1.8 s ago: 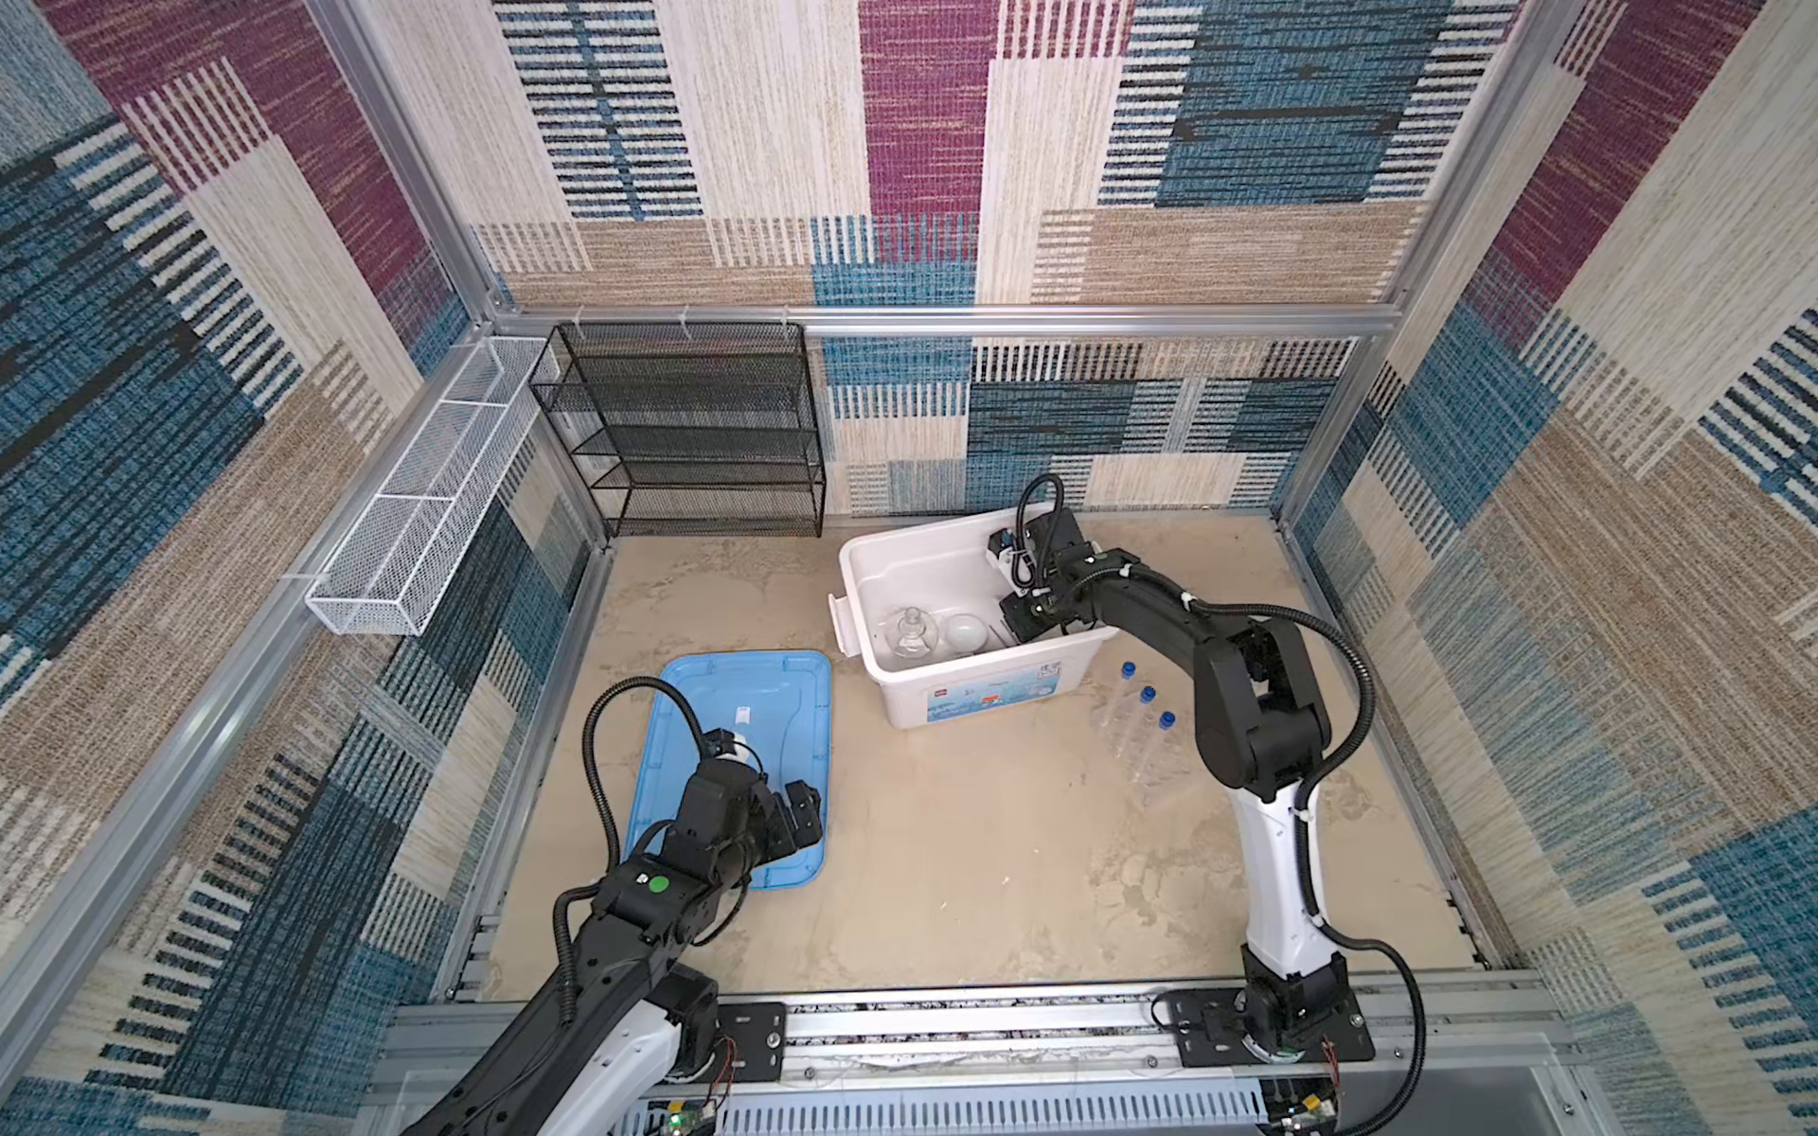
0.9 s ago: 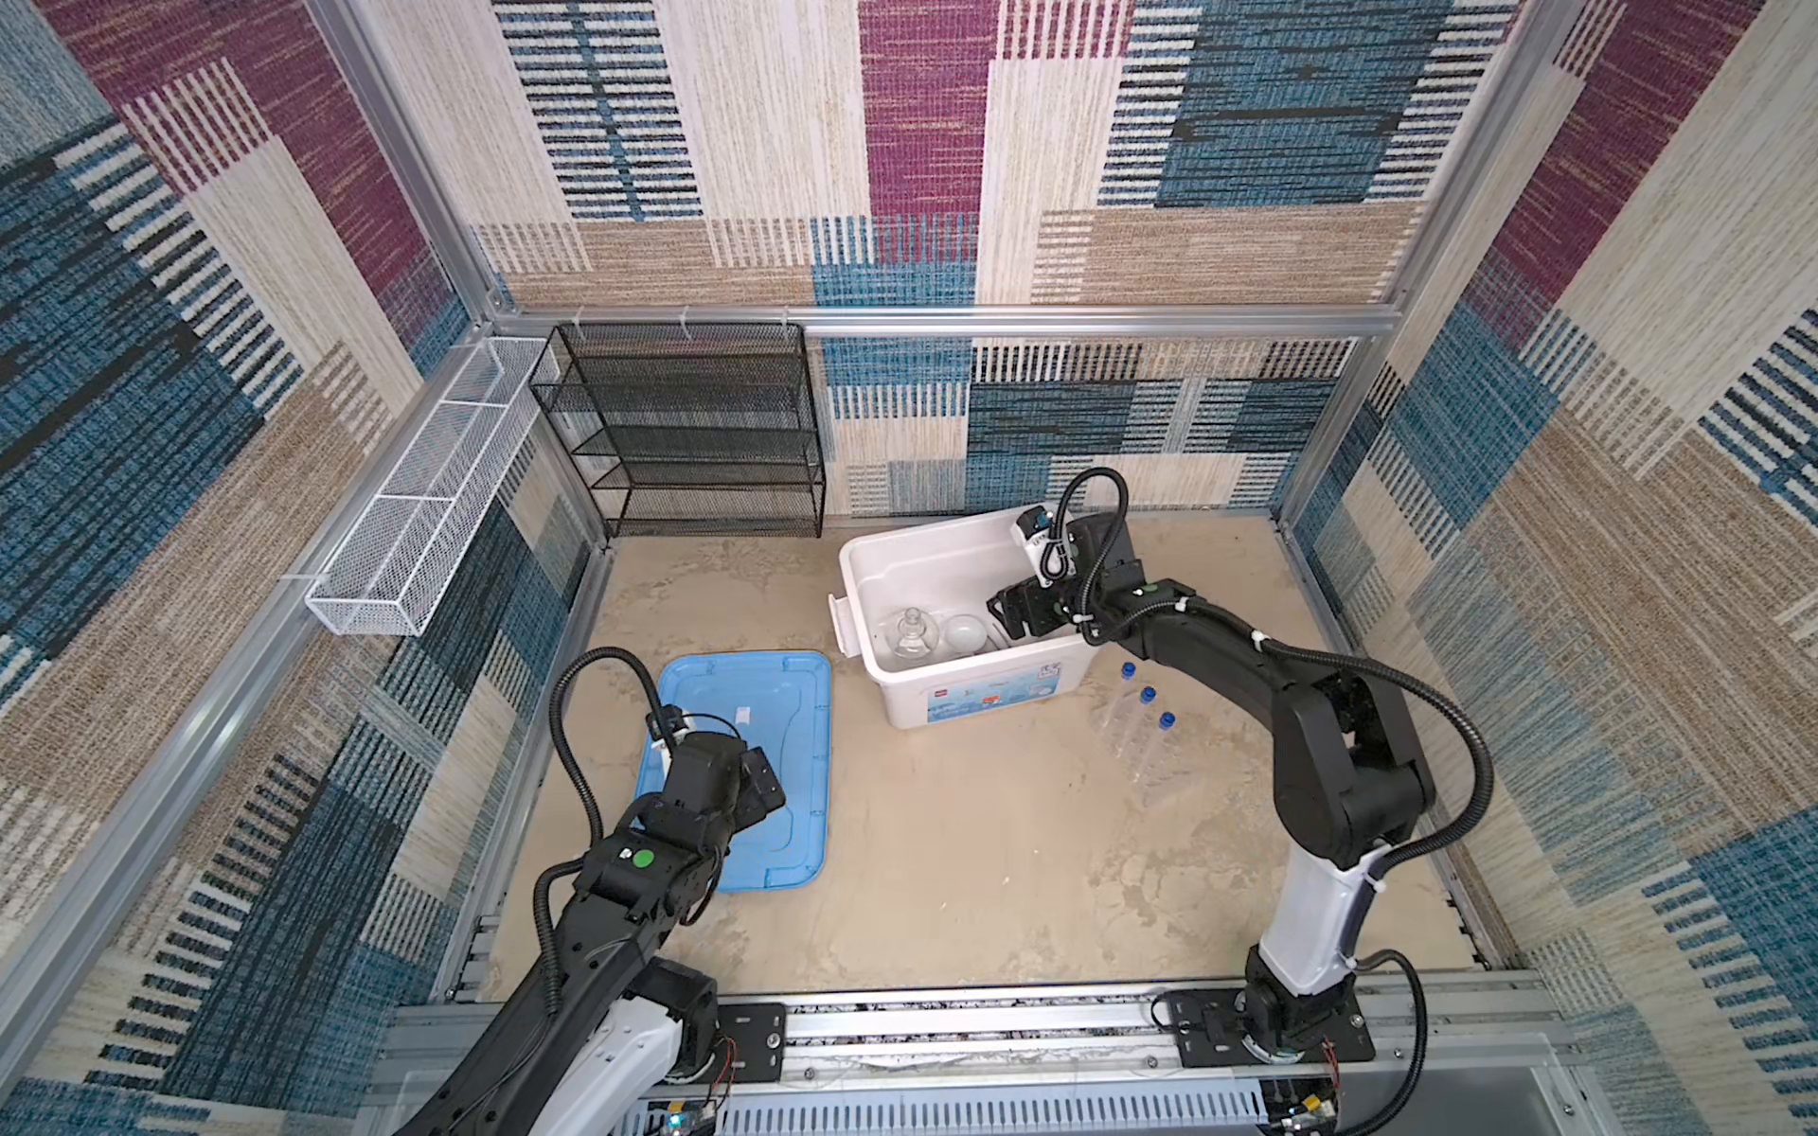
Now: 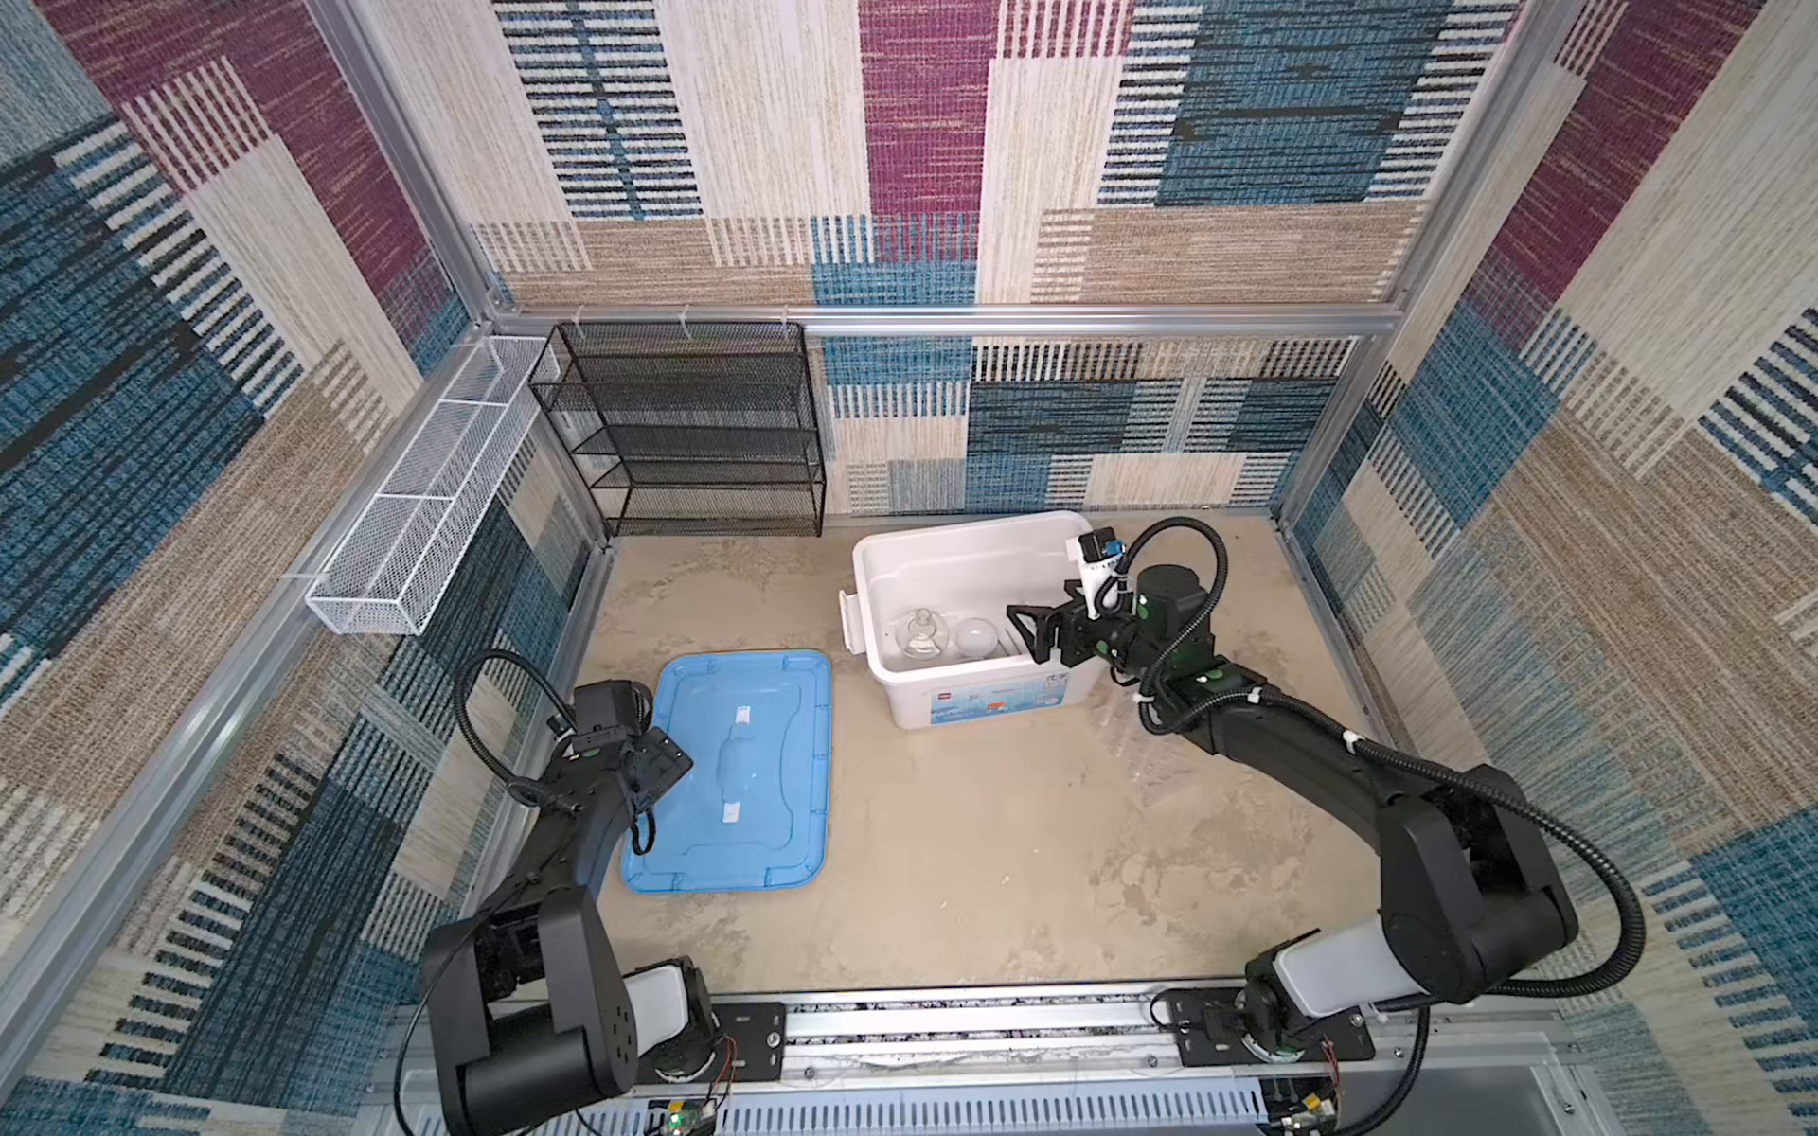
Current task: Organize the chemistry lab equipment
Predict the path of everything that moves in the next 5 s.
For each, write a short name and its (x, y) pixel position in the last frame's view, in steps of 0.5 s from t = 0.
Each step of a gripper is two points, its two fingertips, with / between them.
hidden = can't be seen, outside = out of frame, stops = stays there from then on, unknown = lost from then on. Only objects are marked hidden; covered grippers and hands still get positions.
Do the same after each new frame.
blue plastic lid: (733, 767) (733, 767) (758, 758) (779, 757) (785, 754) (782, 747) (769, 733) (756, 719) (719, 682) (696, 670) (696, 650)
robot's left gripper: (608, 816)/(663, 765) (622, 806)/(659, 766) (661, 786)/(689, 757) (688, 798)/(713, 771) (694, 803)/(710, 787) (705, 809)/(713, 801) (707, 804)/(708, 803) (689, 778)/(690, 777) (655, 754)/(656, 753) (633, 754)/(634, 753) (632, 740)/(633, 739)
robot's right gripper: (1009, 610)/(1064, 586) (1007, 609)/(1059, 583) (1005, 609)/(1057, 584) (1003, 611)/(1055, 586) (1004, 613)/(1057, 588) (1004, 612)/(1058, 588) (1006, 611)/(1060, 586) (1006, 608)/(1058, 587) (1003, 606)/(1054, 585) (999, 603)/(1048, 581) (984, 613)/(1021, 587)

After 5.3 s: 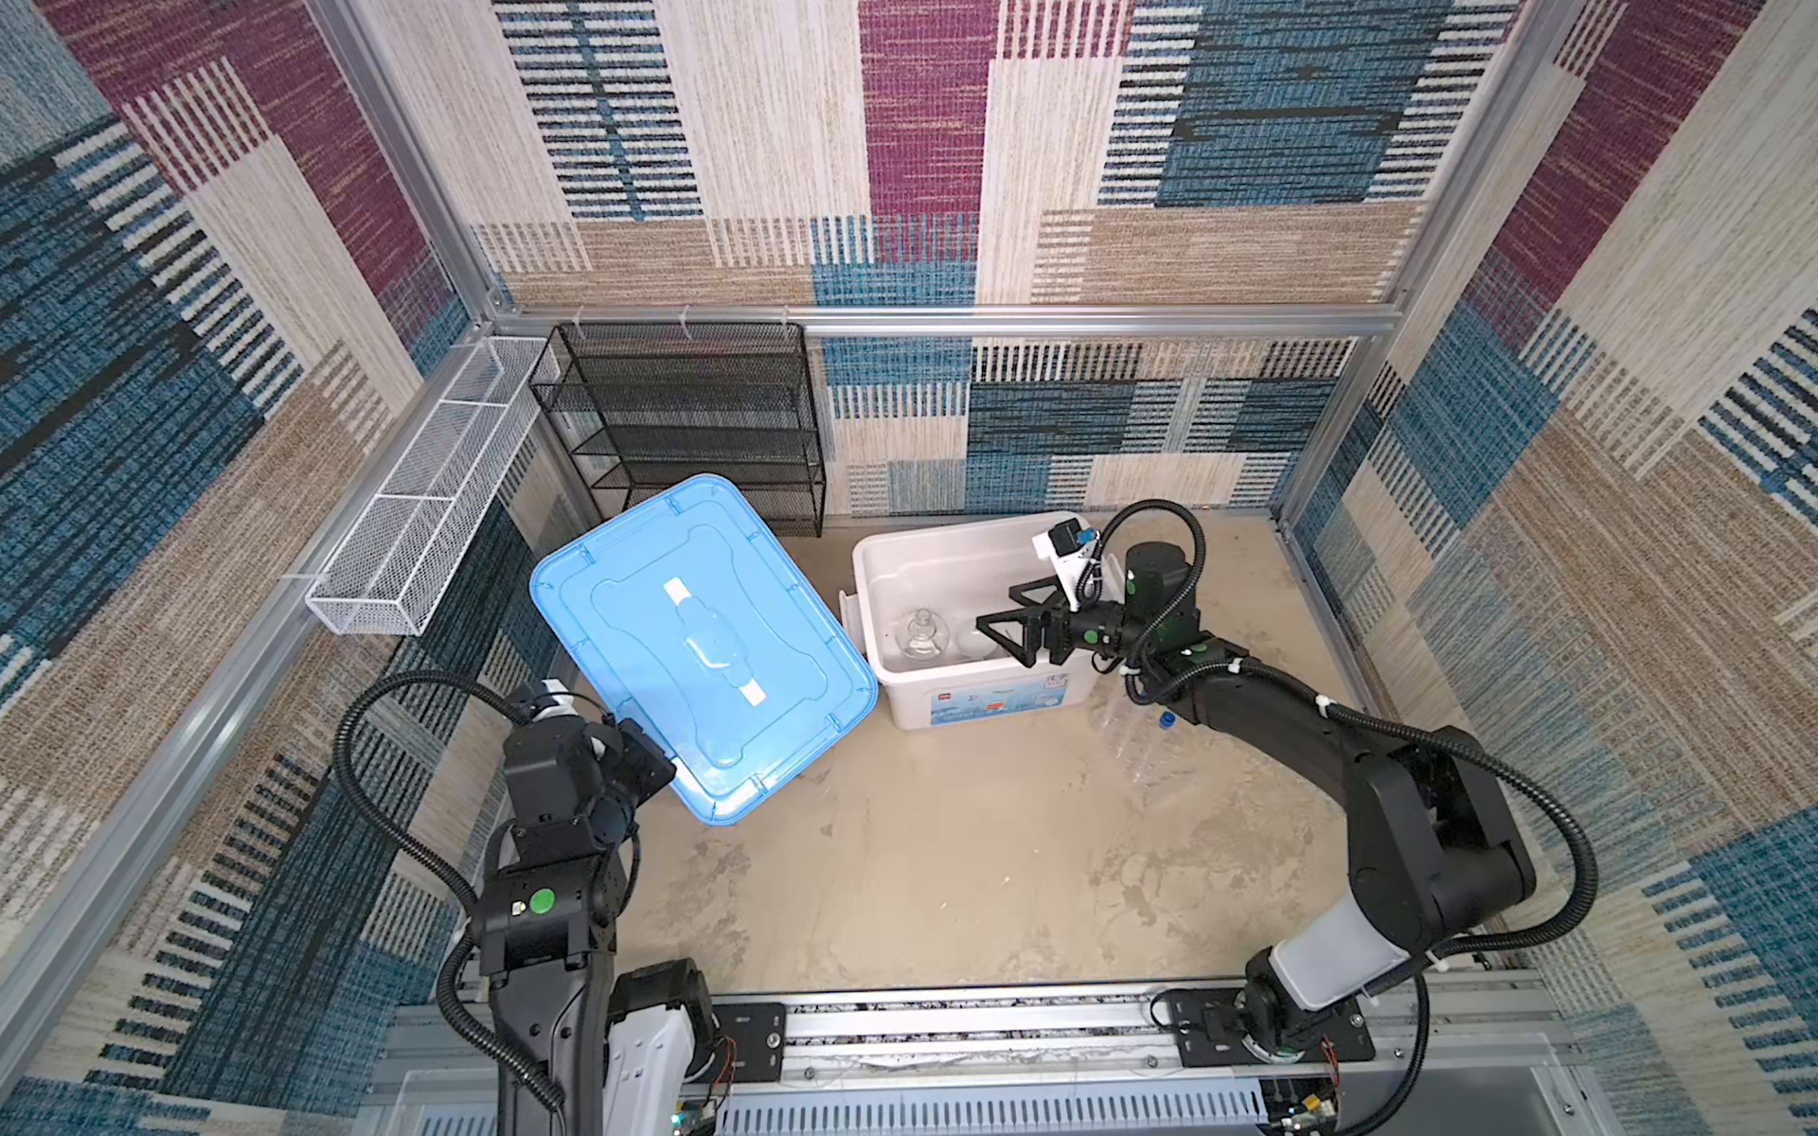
blue plastic lid: (702, 648) (756, 633) (832, 616) (858, 594) (884, 572) (908, 523) (932, 466) (971, 453) (964, 493) (956, 527) (951, 547)
robot's left gripper: (636, 733)/(637, 732) (676, 712)/(677, 711) (738, 679)/(740, 678) (775, 649)/(777, 649) (793, 629)/(795, 629) (787, 619)/(810, 613) (750, 619)/(812, 603) (769, 606)/(836, 594) (759, 595)/(826, 577) (769, 584)/(810, 555) (821, 581)/(846, 561)
robot's right gripper: (978, 621)/(1009, 593) (973, 625)/(994, 596) (971, 625)/(985, 597) (971, 633)/(977, 608) (970, 624)/(973, 616) (972, 608)/(975, 604) (1002, 541)/(1008, 536) (1047, 519)/(1057, 514) (1026, 564)/(1032, 556) (1026, 579)/(1030, 571) (1019, 587)/(1022, 579)

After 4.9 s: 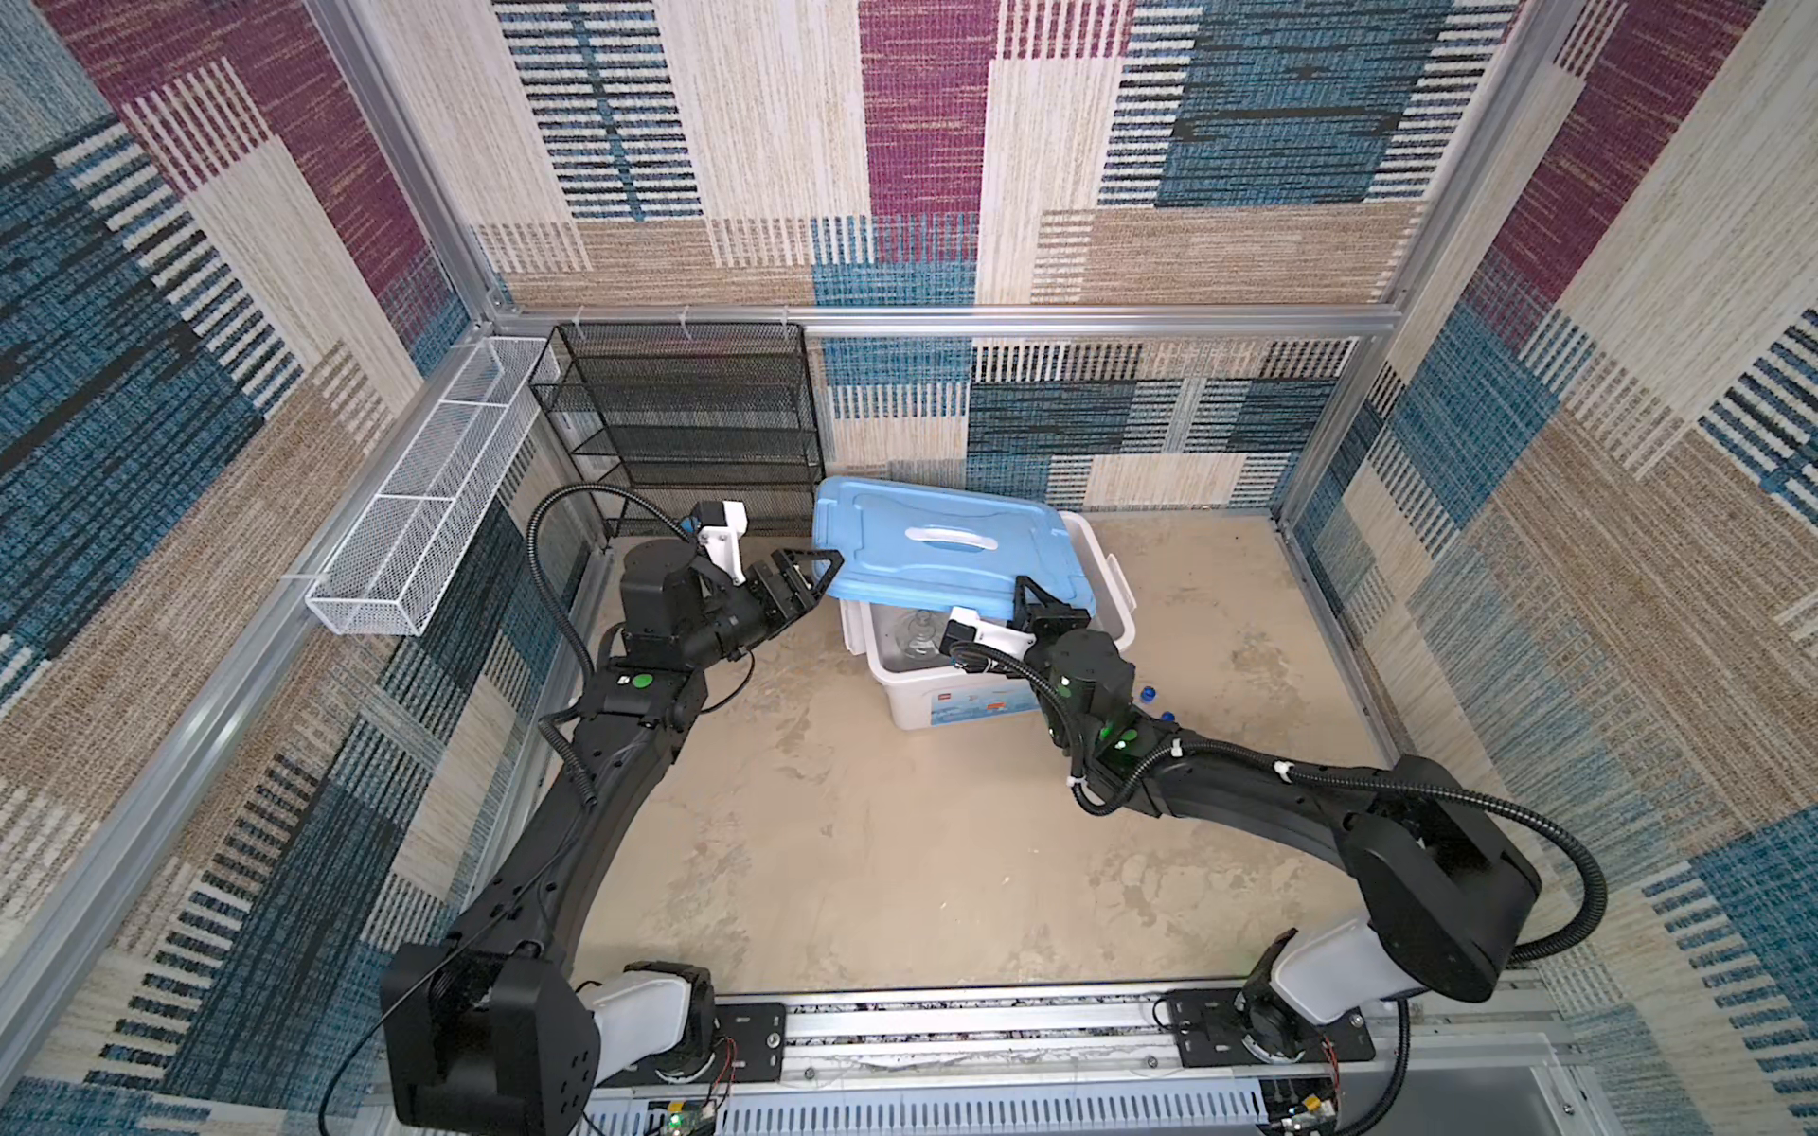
blue plastic lid: (949, 548) (958, 542) (968, 536) (974, 538) (966, 531) (962, 525) (967, 522) (972, 517) (979, 517) (987, 521) (1007, 542)
robot's left gripper: (810, 580)/(838, 557) (848, 576)/(858, 567) (861, 582)/(868, 575) (872, 588)/(878, 580) (877, 594)/(883, 587) (878, 570)/(883, 563) (887, 553)/(890, 546) (900, 556)/(903, 549) (912, 555)/(914, 548) (915, 559)/(916, 552) (940, 577)/(942, 571)
robot's right gripper: (1019, 586)/(1023, 578) (1017, 594)/(1021, 586) (1013, 625)/(1027, 589) (1025, 623)/(1048, 577) (1015, 639)/(1047, 586) (1046, 592)/(1106, 548) (1088, 572)/(1149, 552) (1108, 570)/(1166, 562) (1111, 575)/(1167, 570) stops

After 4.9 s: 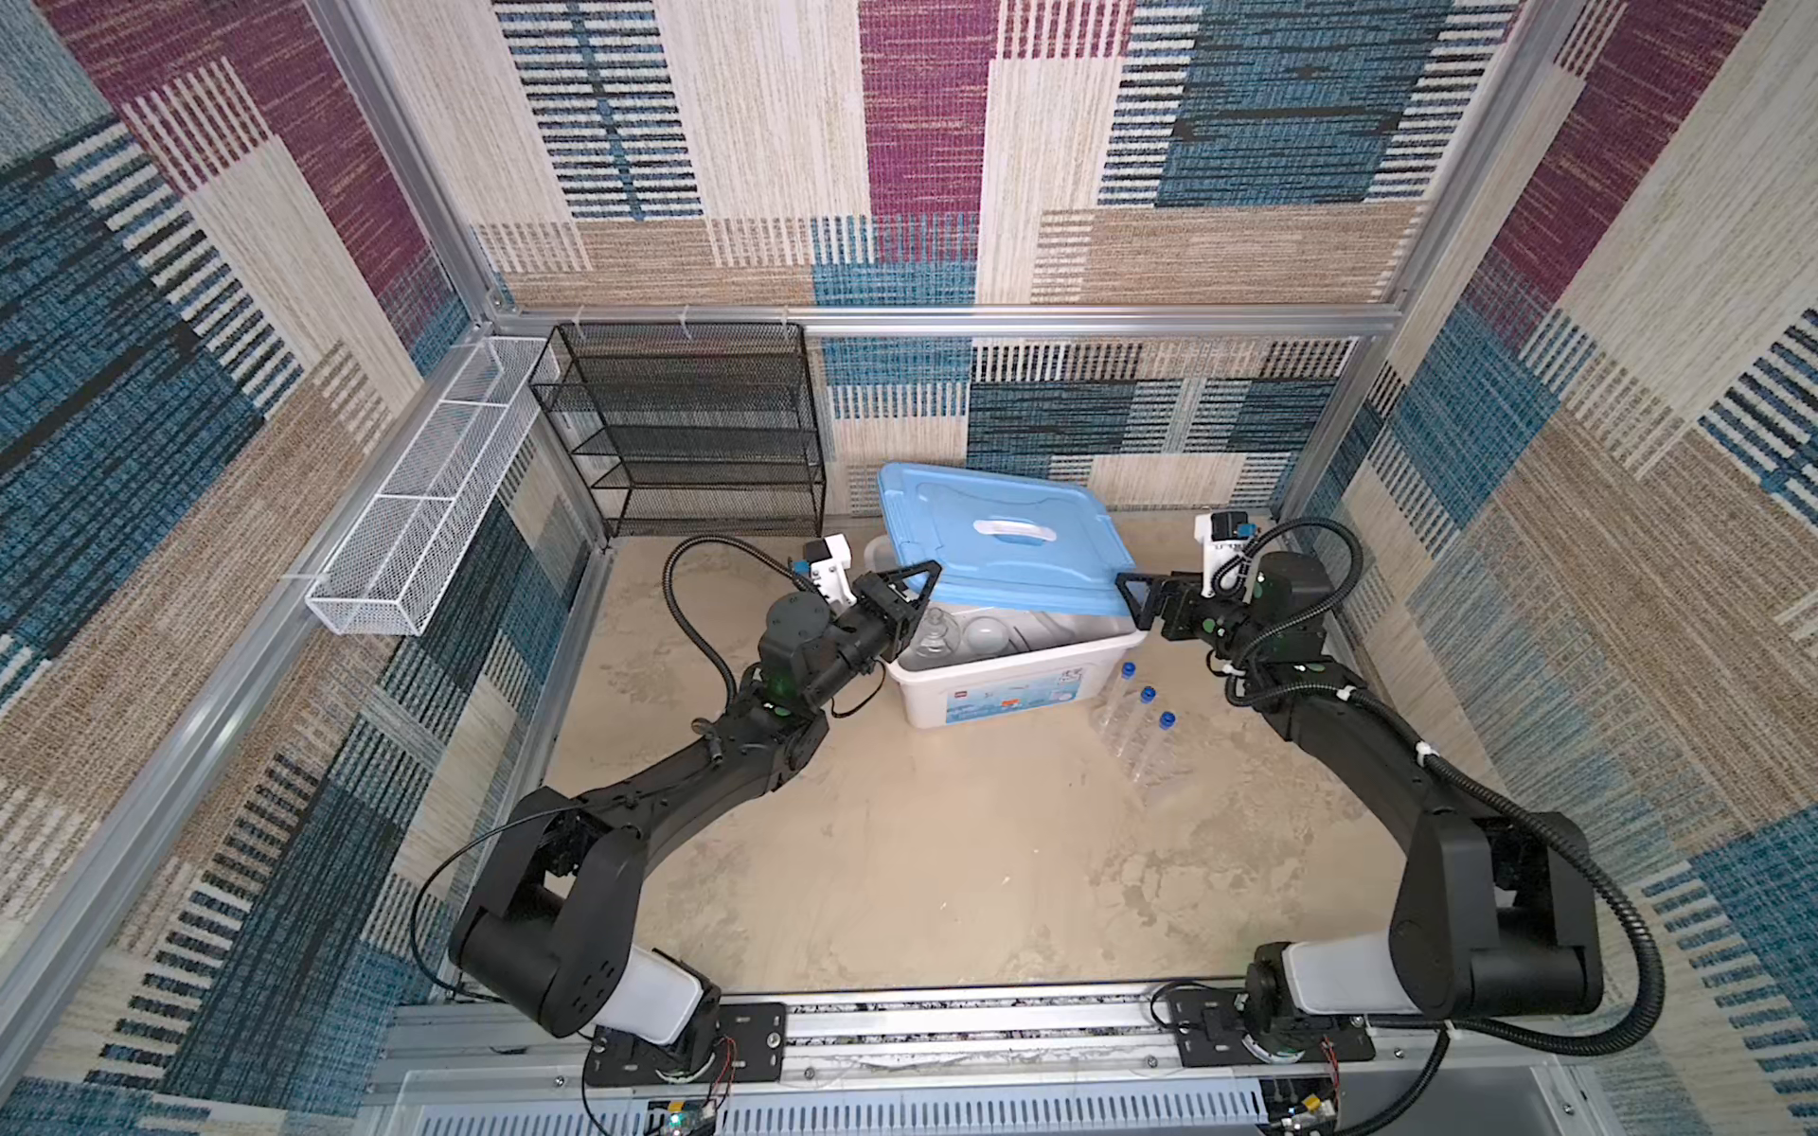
blue plastic lid: (1006, 540) (1011, 554) (1006, 565) (1000, 577) (1000, 588) (980, 591) stops
white plastic bin: (997, 619) (997, 619) (997, 619) (997, 619) (997, 619) (980, 619) stops
robot's left gripper: (936, 573)/(938, 566) (931, 586)/(932, 579) (924, 599)/(925, 593) (889, 628)/(902, 605) (853, 657)/(872, 632) (856, 650)/(879, 626) (794, 655)/(822, 624) (792, 659)/(830, 625) (827, 636)/(854, 610) (830, 617)/(849, 601) (838, 613)/(855, 602)
robot's right gripper: (1121, 577)/(1172, 577) (1119, 584)/(1166, 585) (1106, 591)/(1144, 591) (1101, 592)/(1132, 592) (1100, 594)/(1130, 595) (1080, 591)/(1109, 590) (1055, 599)/(1086, 597) (1071, 582)/(1114, 581) (1068, 584)/(1104, 585) stops

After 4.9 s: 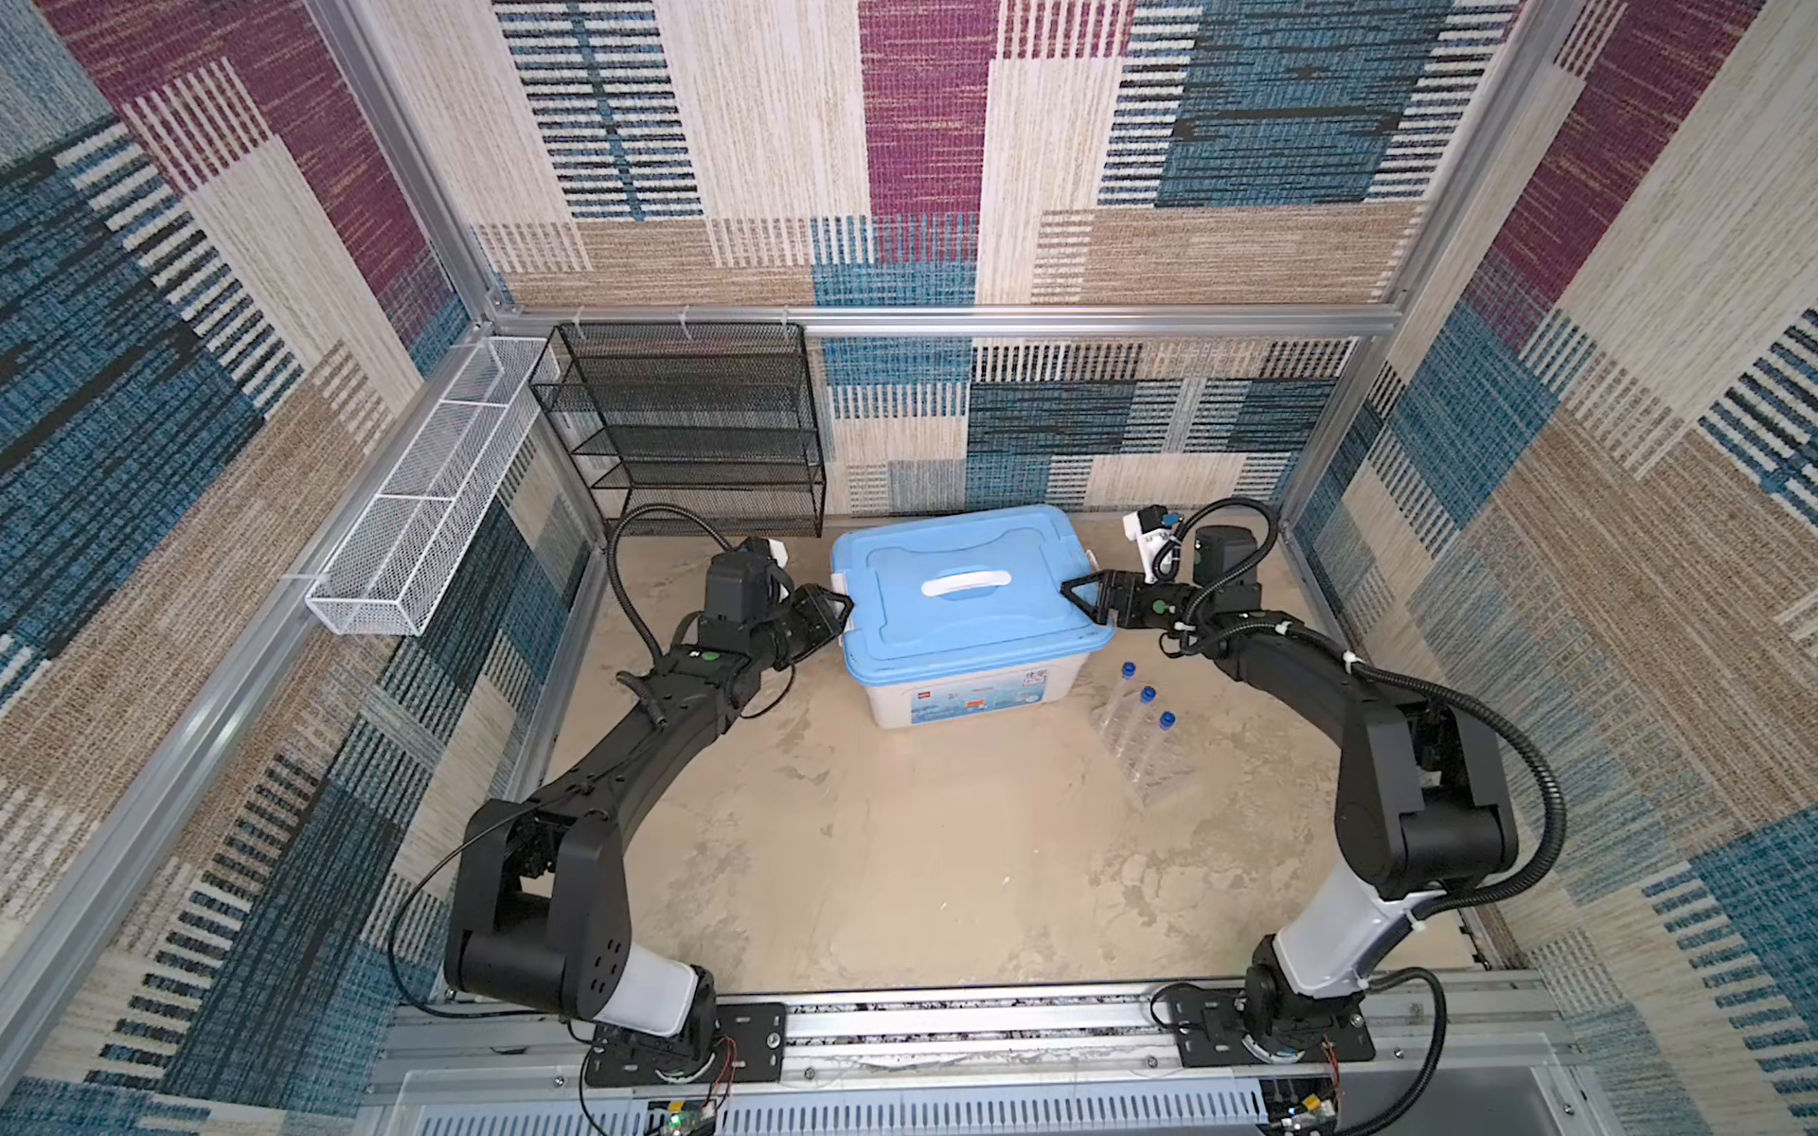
robot's left gripper: (837, 614)/(854, 602) (835, 611)/(859, 596) (836, 615)/(861, 600) (838, 618)/(863, 603) (842, 619)/(865, 605) (842, 621)/(866, 607) (842, 622)/(865, 608) (844, 621)/(867, 607) (847, 622)/(870, 607) (834, 622)/(865, 604) (752, 646)/(815, 619)
robot's right gripper: (1062, 588)/(1096, 589) (1071, 579)/(1112, 580) (1066, 585)/(1099, 591) (1068, 577)/(1094, 584) (1069, 571)/(1096, 577) (1067, 570)/(1097, 575) (1058, 566)/(1092, 568) (1055, 566)/(1094, 565) (1048, 565)/(1090, 560) (1052, 555)/(1098, 546) (1150, 571)/(1221, 568)

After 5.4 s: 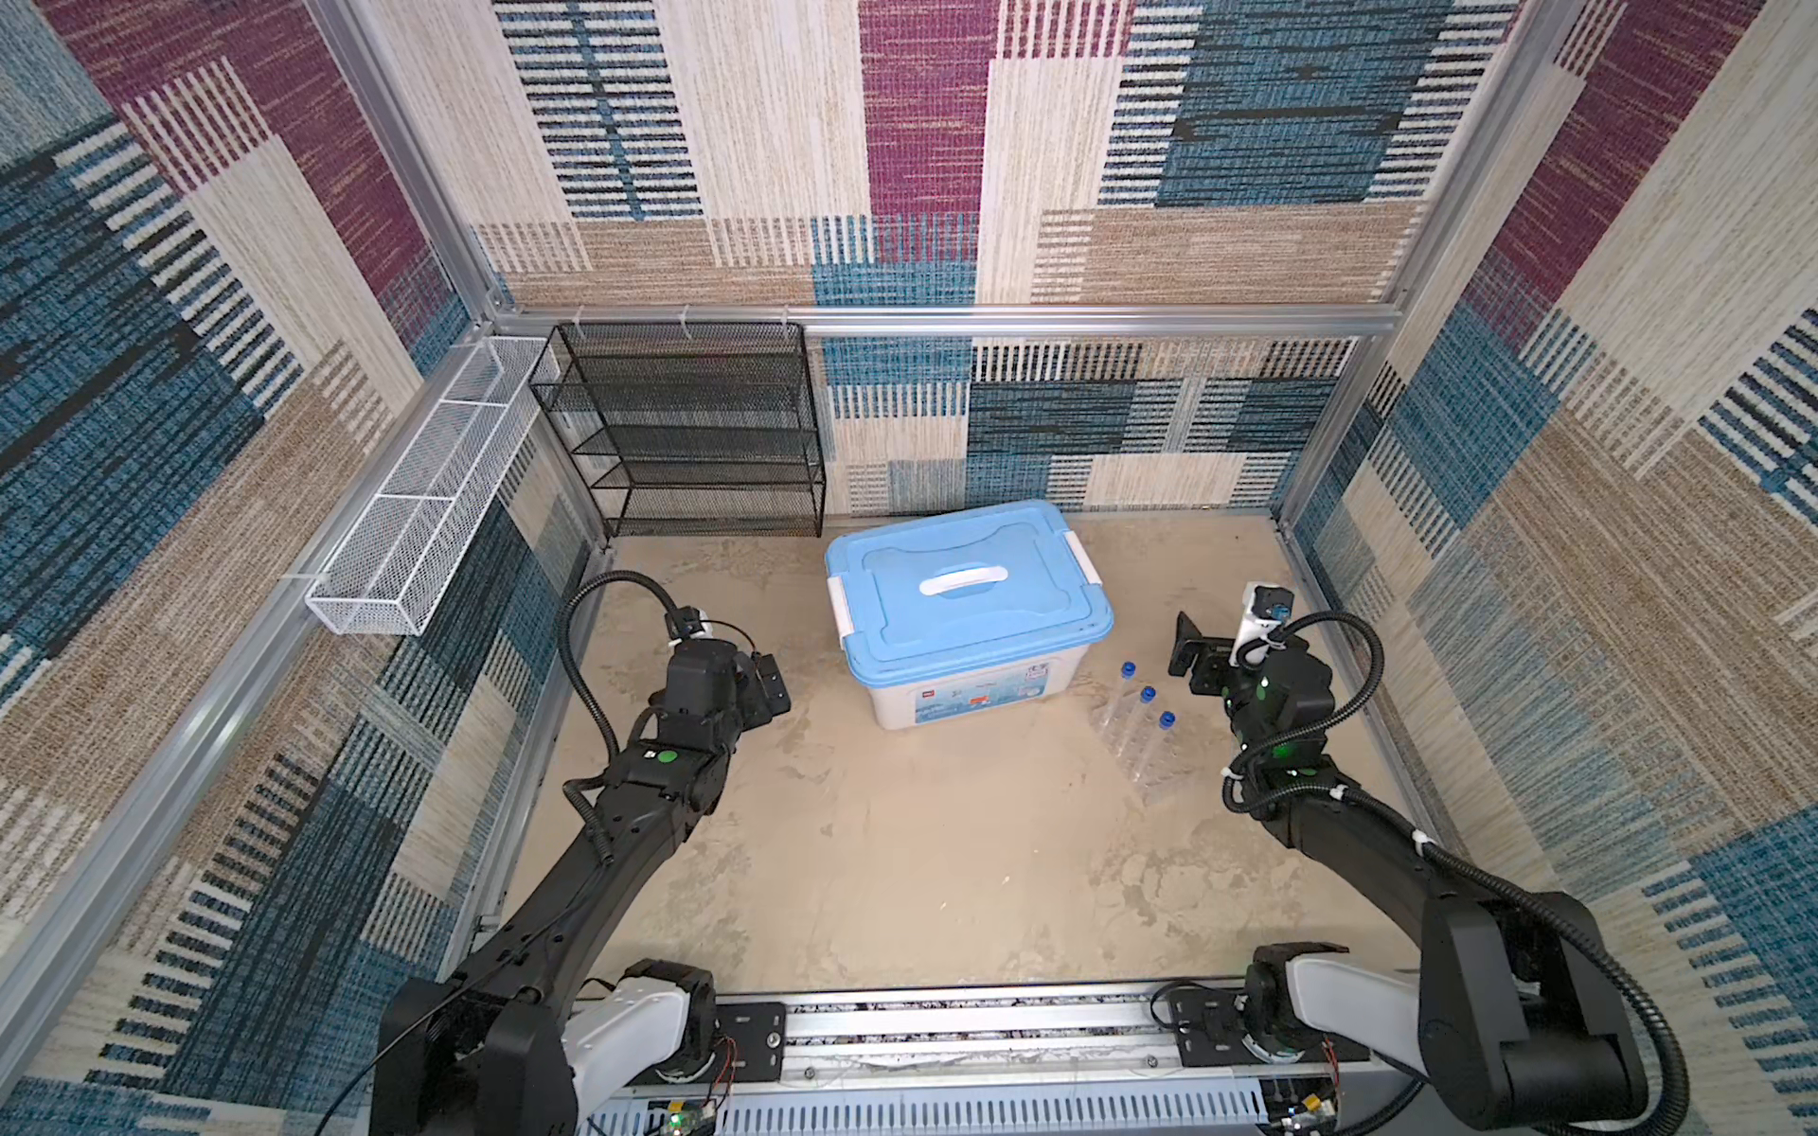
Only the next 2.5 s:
robot's left gripper: (696, 690)/(768, 666) (669, 712)/(745, 695) (671, 716)/(746, 705) (681, 687)/(754, 682) stops
robot's right gripper: (1182, 615)/(1259, 621) (1179, 660)/(1254, 667) stops

